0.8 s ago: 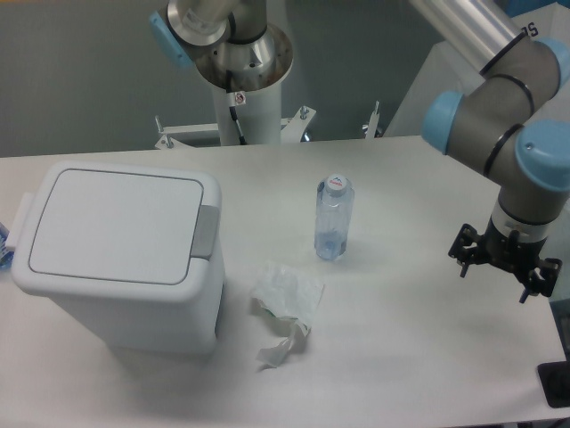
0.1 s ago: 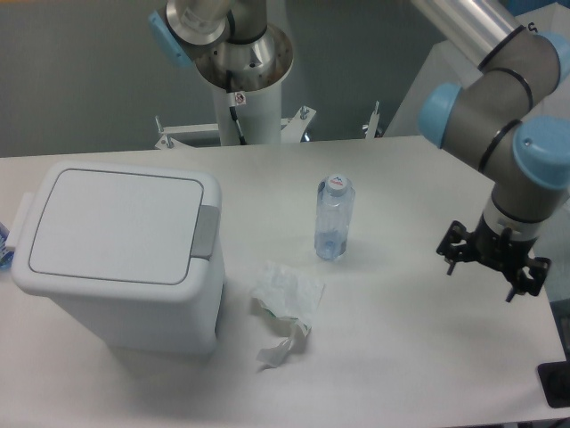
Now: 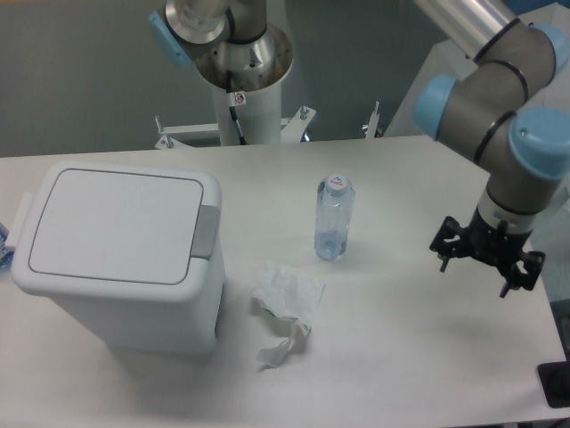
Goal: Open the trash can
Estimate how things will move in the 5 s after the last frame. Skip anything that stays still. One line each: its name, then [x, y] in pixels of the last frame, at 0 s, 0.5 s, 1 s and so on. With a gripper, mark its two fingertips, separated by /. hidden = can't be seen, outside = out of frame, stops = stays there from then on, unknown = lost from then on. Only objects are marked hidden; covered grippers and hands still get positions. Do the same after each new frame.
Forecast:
white trash can lid: [117, 226] [117, 226] [117, 226] [117, 226] [117, 226] [117, 226] [117, 226] [117, 226] [92, 207] [41, 183] [35, 183]
gripper: [501, 297]/[446, 272] [471, 272]/[410, 253] [395, 265]/[332, 243] [332, 257]/[270, 231] [288, 264]/[227, 235] [271, 254]/[212, 226] [269, 262]/[209, 235] [270, 261]/[209, 234] [270, 264]/[210, 237] [272, 268]/[211, 242] [280, 267]/[217, 241]

